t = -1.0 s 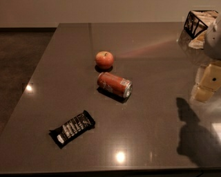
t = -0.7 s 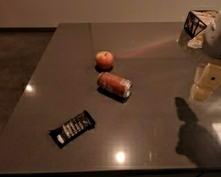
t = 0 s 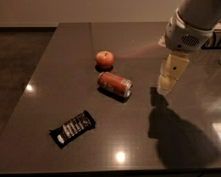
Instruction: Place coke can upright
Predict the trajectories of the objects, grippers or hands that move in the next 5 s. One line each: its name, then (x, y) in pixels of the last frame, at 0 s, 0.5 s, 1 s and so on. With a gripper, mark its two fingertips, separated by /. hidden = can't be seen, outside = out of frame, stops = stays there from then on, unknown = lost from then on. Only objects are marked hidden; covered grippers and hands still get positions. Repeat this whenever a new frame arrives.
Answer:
red coke can: (115, 85) (115, 85) (115, 85) (115, 85) (115, 85) (115, 85) (113, 88) (118, 85) (124, 77) (125, 72) (123, 69)
robot gripper: (162, 92)/(164, 72) (140, 87)/(144, 67) (123, 87)/(128, 67) (114, 90)/(120, 70) (106, 96)/(113, 76) (101, 100)/(109, 78) (101, 96)/(106, 82) (106, 89)/(110, 76) (112, 80)/(116, 67) (113, 72)/(118, 59) (113, 67)/(118, 55)

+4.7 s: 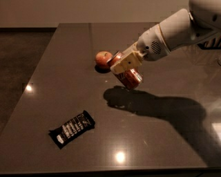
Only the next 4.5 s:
red coke can: (125, 70) (123, 68) (121, 68) (119, 70) (117, 72) (116, 74) (114, 76) (114, 78) (115, 79) (117, 80)
robot gripper: (113, 70)/(118, 57) (113, 66)/(118, 54) (112, 66)/(119, 54) (111, 67)/(119, 56) (110, 69)/(118, 58) (109, 73)/(117, 61) (108, 76)/(116, 64) (108, 78)/(116, 66) (107, 83)/(119, 64) (106, 89)/(124, 61)

